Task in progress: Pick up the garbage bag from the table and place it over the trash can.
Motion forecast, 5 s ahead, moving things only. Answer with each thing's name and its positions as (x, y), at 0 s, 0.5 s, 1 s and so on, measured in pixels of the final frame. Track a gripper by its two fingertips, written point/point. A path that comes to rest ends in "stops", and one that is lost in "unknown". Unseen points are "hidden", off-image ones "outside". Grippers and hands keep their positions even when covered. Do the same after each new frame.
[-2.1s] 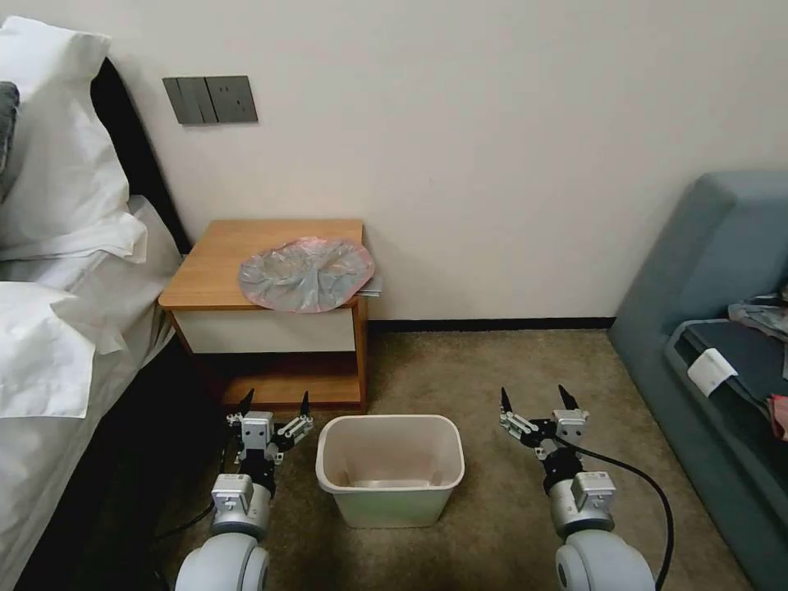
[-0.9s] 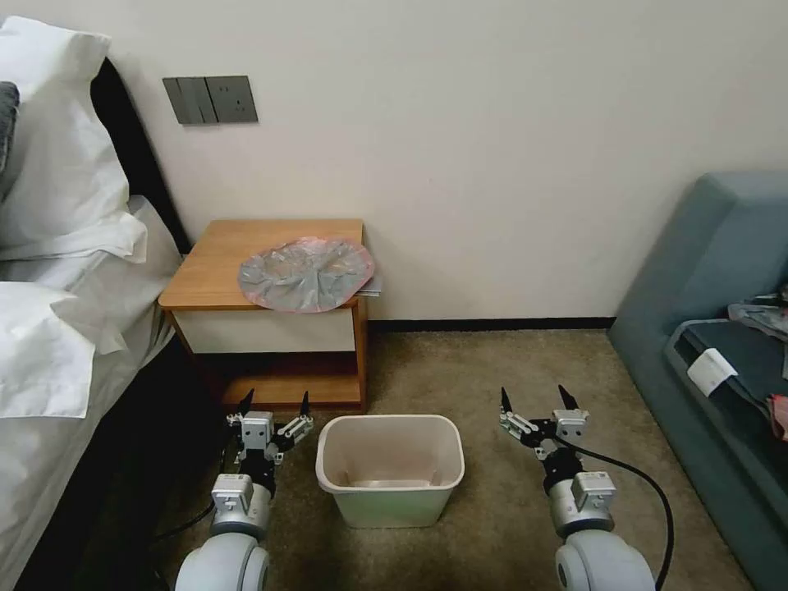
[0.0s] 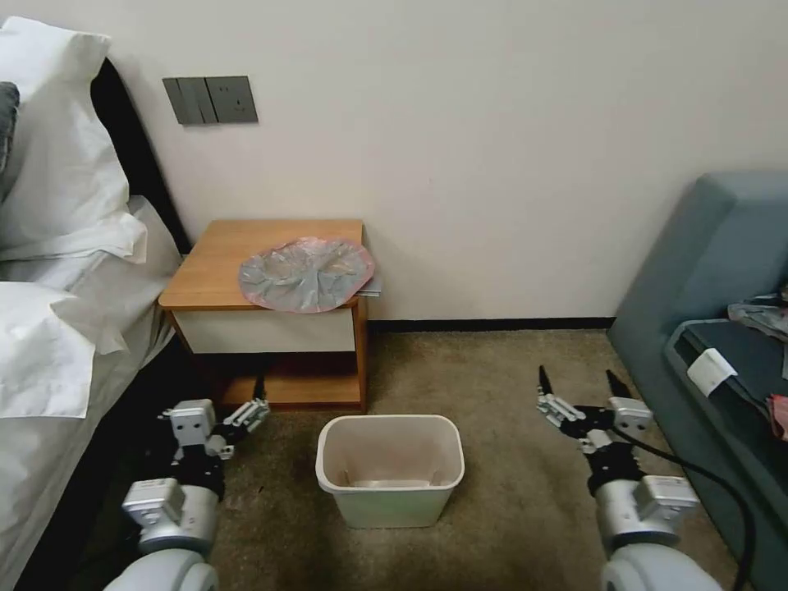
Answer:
robot's left gripper: (198, 377)/(264, 371) (153, 378)/(228, 366) (162, 361)/(237, 355) (158, 369)/(232, 361) (172, 364)/(244, 357) (170, 365)/(242, 359) (161, 372)/(233, 363) (159, 376)/(232, 367) stops
robot's right gripper: (606, 373)/(540, 369) (656, 373)/(579, 363) (654, 360)/(580, 349) (634, 348)/(566, 340) (592, 314)/(543, 300) (468, 287)/(451, 258) (396, 303)/(394, 269) (370, 300)/(370, 265) (379, 305)/(378, 272) (374, 297)/(373, 281) (377, 292)/(377, 291)

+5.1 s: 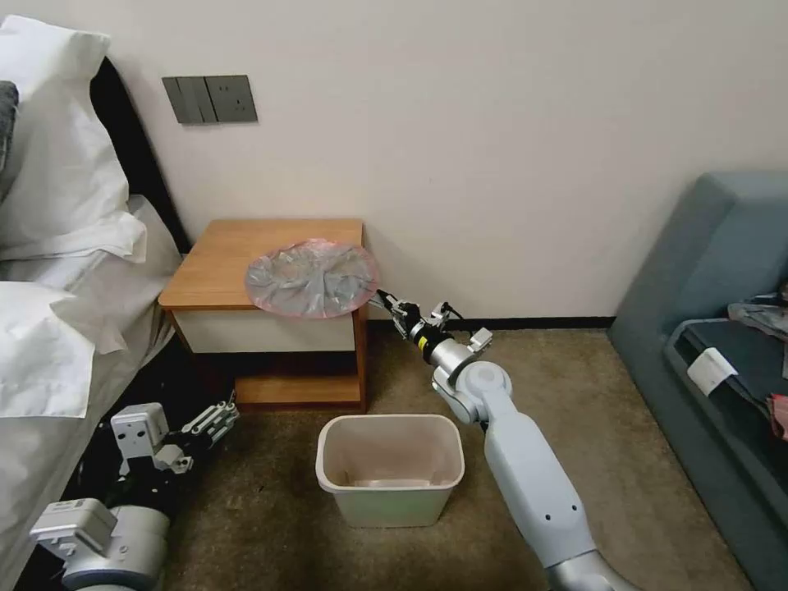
gray garbage bag with pink rim: (313, 279) (312, 281) (311, 282) (314, 295) (314, 361) (326, 443) (331, 450) (336, 451) (343, 449) stops
robot's left gripper: (161, 380)/(234, 370) (163, 376)/(237, 368) (164, 374)/(238, 367) (163, 374)/(237, 367) (164, 369)/(239, 363) (166, 364)/(241, 359) (169, 366)/(243, 361) (168, 366)/(243, 361) (251, 394)/(317, 401) (279, 415)/(340, 421) (276, 437)/(317, 434)
robot's right gripper: (378, 293)/(378, 293) (379, 298)/(378, 290) (374, 301)/(374, 301) (383, 305)/(383, 305) (383, 353)/(383, 353) (388, 442)/(387, 442) (408, 442)/(404, 438) (433, 446)/(419, 430) (459, 434)/(441, 411) (479, 422)/(461, 399) (479, 429)/(459, 407)

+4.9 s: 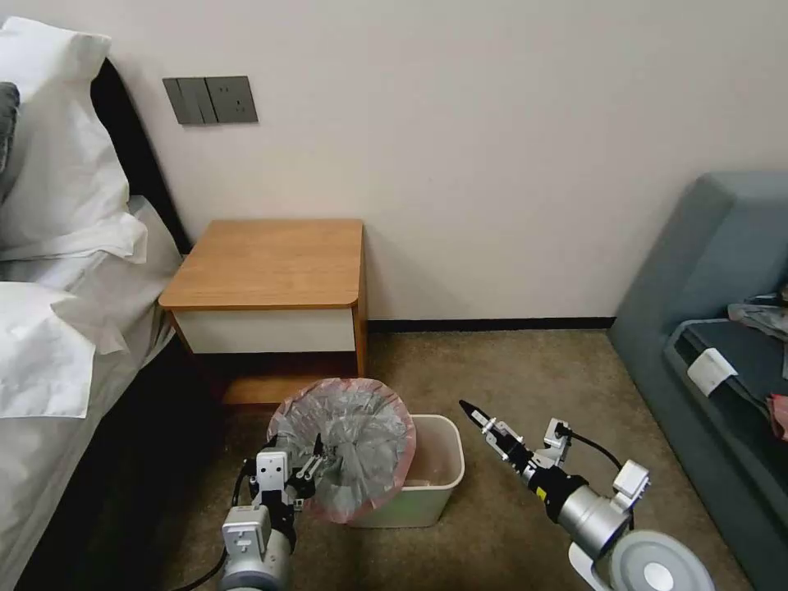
gray garbage bag with pink rim: (342, 449) (346, 448) (354, 445) (361, 441) (368, 440) (368, 441) (366, 438) (365, 428) (364, 417) stops
pale plastic trash can: (390, 469) (390, 469) (390, 469) (390, 469) (390, 469) (389, 469) (389, 463) (391, 444) (392, 429) stops
robot's left gripper: (275, 435)/(321, 432) (278, 449)/(319, 445) (291, 451)/(328, 448) (302, 439)/(338, 437) (305, 438)/(341, 436) (311, 443)/(344, 441) (324, 438)/(330, 437) (327, 412)/(330, 412) (322, 396)/(325, 396) stops
robot's right gripper: (480, 426)/(460, 404) (478, 433)/(458, 410) (478, 435)/(459, 412) (472, 437)/(452, 415) (473, 439)/(452, 417) (476, 439)/(455, 416) (474, 423)/(452, 402) (445, 399)/(408, 400) (426, 406)/(382, 408) (430, 401)/(384, 399) (428, 397)/(384, 396)

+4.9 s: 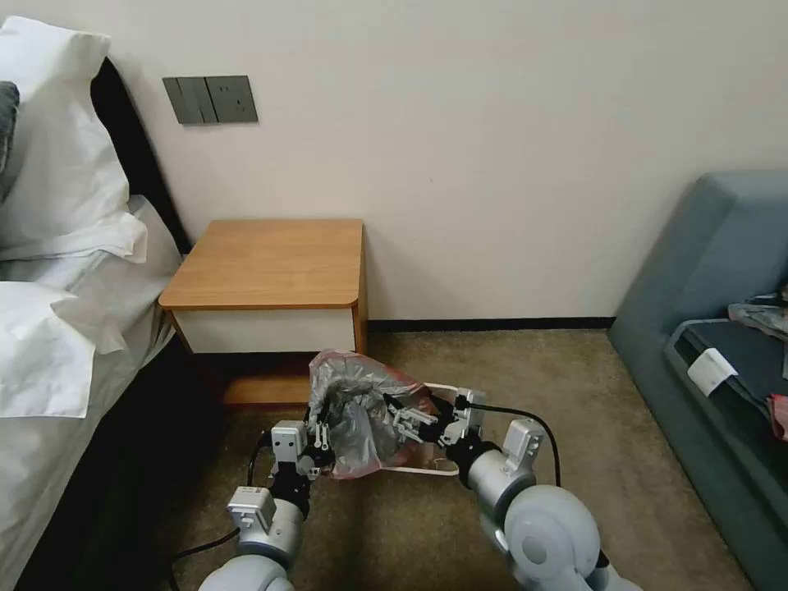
robot's right gripper: (429, 398)/(384, 397) (427, 396)/(383, 396) (427, 392)/(383, 392) (423, 388)/(378, 389) (408, 386)/(384, 387) (394, 384)/(394, 384) (395, 358)/(394, 359) (414, 345)/(414, 345) (453, 345)/(431, 346) (488, 354)/(445, 355) (486, 363)/(438, 364)

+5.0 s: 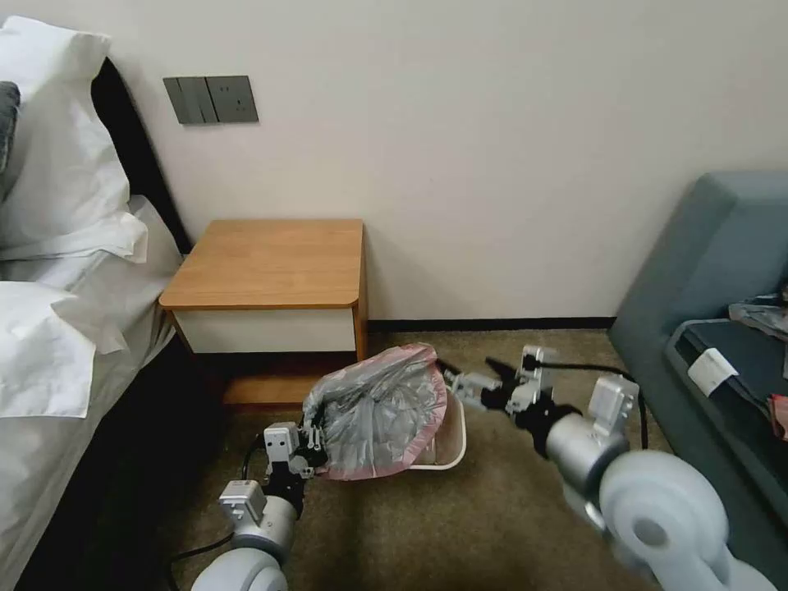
gray garbage bag with pink rim: (377, 414) (375, 408) (376, 403) (378, 400) (380, 397) (376, 393) (369, 390) (363, 390) (357, 390) stops
pale plastic trash can: (387, 425) (386, 419) (386, 414) (387, 412) (387, 410) (386, 410) (379, 407) (368, 402) (357, 396) stops
robot's left gripper: (319, 402)/(322, 401) (318, 394)/(322, 394) (319, 387)/(322, 387) (318, 382)/(322, 382) (321, 386)/(324, 385) (320, 390)/(323, 389) (313, 394)/(316, 393) (298, 391)/(301, 390) (289, 386)/(291, 385) (276, 384)/(279, 383) (279, 386)/(282, 385)
robot's right gripper: (486, 363)/(438, 364) (435, 430)/(393, 404) (436, 435)/(395, 402) (433, 435)/(393, 402) (417, 422)/(388, 399) (400, 406)/(392, 401) (390, 402)/(390, 402) (410, 416)/(409, 416) (413, 418)/(413, 417) (433, 408)/(413, 409) (447, 319)/(401, 329)

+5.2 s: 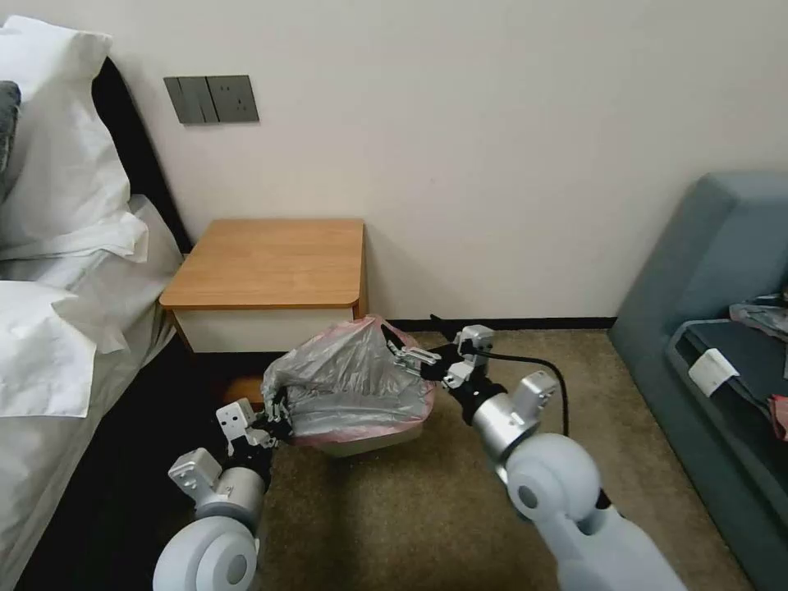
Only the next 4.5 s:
robot's left gripper: (281, 386)/(283, 385) (280, 384)/(283, 383) (280, 383)/(283, 382) (285, 384)/(288, 383) (291, 379)/(294, 377) (281, 378)/(284, 377) (279, 371)/(281, 370) (290, 372)/(292, 370) (281, 369)/(283, 367) (281, 366)/(282, 365)
robot's right gripper: (432, 318)/(385, 329) (418, 331)/(383, 336) (401, 334)/(392, 335) (412, 324)/(412, 324) (424, 336)/(424, 336) (422, 342)/(422, 342) (419, 344)/(419, 344) (427, 345)/(427, 345) (428, 339)/(428, 339) (432, 341)/(432, 341)

